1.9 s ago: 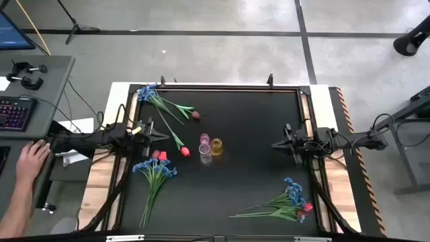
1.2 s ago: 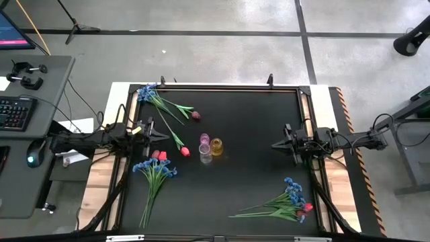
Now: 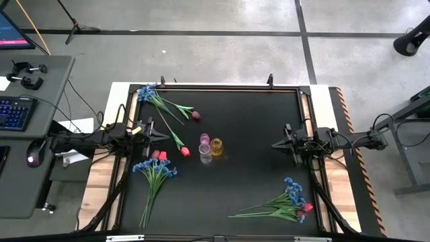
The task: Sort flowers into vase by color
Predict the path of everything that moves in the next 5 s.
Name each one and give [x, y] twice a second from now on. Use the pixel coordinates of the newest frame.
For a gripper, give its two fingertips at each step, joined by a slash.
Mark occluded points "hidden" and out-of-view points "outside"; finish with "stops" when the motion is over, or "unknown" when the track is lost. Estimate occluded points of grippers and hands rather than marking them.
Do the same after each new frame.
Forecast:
left gripper: [169, 136]/[169, 138] [169, 136]/[169, 138] [169, 136]/[169, 138] [169, 136]/[169, 138] [169, 136]/[169, 138] [169, 136]/[169, 138] [169, 136]/[169, 138] [165, 132]/[165, 133] [166, 133]/[166, 135] [165, 176]/[158, 180] [162, 200]/[147, 205]

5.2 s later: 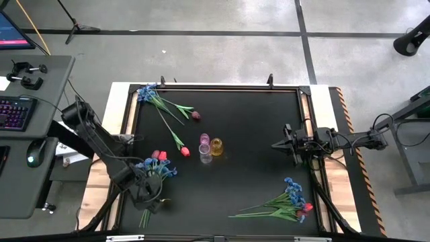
blue flower bouquet: [155, 183] [155, 183] [155, 183] [155, 183] [159, 185] [165, 172] [169, 128] [198, 135] [196, 129] [202, 136] [208, 140]
left gripper: [162, 198]/[144, 203] [161, 196]/[144, 200] [159, 194]/[144, 198] [156, 196]/[148, 198] [153, 196]/[150, 197] [158, 185]/[156, 186] [176, 146]/[175, 148] [199, 141]/[199, 143] [202, 141]/[201, 143] [201, 142]/[200, 144] [190, 142]/[188, 149]

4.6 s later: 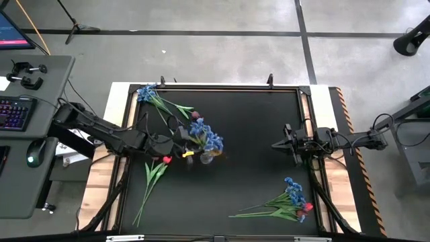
blue flower bouquet: [204, 138] [209, 141] [213, 143] stops
left gripper: [200, 142]/[200, 145] [188, 142]/[185, 150] [182, 143]/[179, 152] [188, 146]/[185, 155] [185, 148]/[181, 158] [177, 148]/[172, 158] [171, 147]/[167, 157] [171, 147]/[167, 157] [171, 147]/[167, 156] [172, 146]/[169, 154] [175, 143]/[173, 151]
right gripper: [271, 145]/[271, 147] [271, 145]/[271, 147] [271, 144]/[271, 145] [276, 135]/[276, 139] [263, 157]/[267, 165] [251, 186]/[257, 197] [252, 201]/[257, 213] [260, 200]/[264, 211] [261, 201]/[264, 209] stops

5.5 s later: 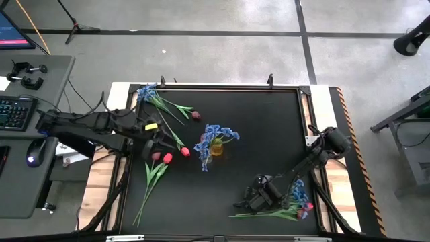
blue flower bouquet: [283, 198] [282, 196] [281, 194] [277, 184] [274, 174] [259, 157] [226, 130] [193, 103] [199, 92] [229, 92] [260, 92]
left gripper: [179, 142]/[176, 149] [187, 140]/[183, 150] [195, 136]/[191, 149] [191, 137]/[187, 148] [187, 137]/[183, 148] [181, 135]/[177, 145] [173, 129]/[168, 139] [164, 123]/[159, 133] [167, 130]/[162, 138] [177, 145]/[174, 152] [188, 161]/[186, 165]
right gripper: [262, 203]/[263, 206] [260, 201]/[261, 204] [260, 199]/[261, 202] [262, 193]/[263, 195] [264, 186]/[265, 188] [254, 173]/[255, 175] [227, 150]/[227, 152] [200, 127]/[199, 129] [205, 118]/[203, 121] [231, 119]/[229, 121] [257, 120]/[254, 122]

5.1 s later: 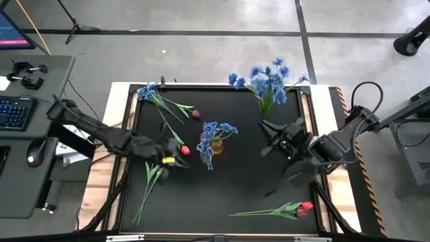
blue flower bouquet: [214, 141] [212, 138] [211, 136] [208, 126] [208, 128] stops
blue flower bouquet: [266, 92] [265, 88] [263, 83] [250, 92] [235, 116] [208, 140] [185, 152] [227, 136] [234, 127] [220, 129] [219, 132]
left gripper: [190, 164]/[188, 168] [200, 155]/[198, 159] [210, 145]/[207, 151] [206, 135]/[205, 138] [204, 136]/[203, 138] stops
right gripper: [262, 120]/[259, 122] [261, 115]/[259, 117] [261, 110]/[258, 112] [253, 119]/[251, 121] [236, 141]/[233, 143] [218, 160]/[216, 162] [211, 168]/[209, 170] [226, 156]/[225, 158] [220, 147]/[219, 149] [210, 144]/[209, 147] [209, 143]/[208, 145]

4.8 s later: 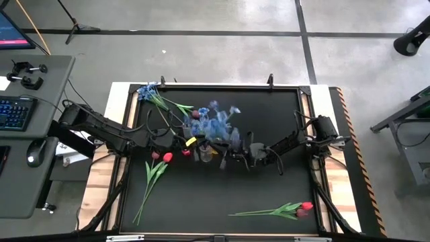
blue flower bouquet: [218, 130] [221, 134] [222, 138] [219, 139] [216, 140] stops
left gripper: [202, 136]/[202, 138] [202, 136]/[202, 139] [201, 138]/[200, 141] [198, 140]/[197, 145] [195, 143]/[193, 148] [179, 138]/[178, 142] [178, 121]/[172, 130] [175, 112]/[165, 122] [172, 109]/[159, 116] [170, 109]/[157, 118] [169, 109]/[155, 120]
right gripper: [209, 143]/[208, 145] [209, 142]/[208, 146] [212, 141]/[210, 147] [216, 140]/[214, 148] [220, 138]/[219, 149] [234, 130]/[233, 141] [242, 117]/[239, 127] [246, 105]/[241, 113] [250, 95]/[244, 101] stops

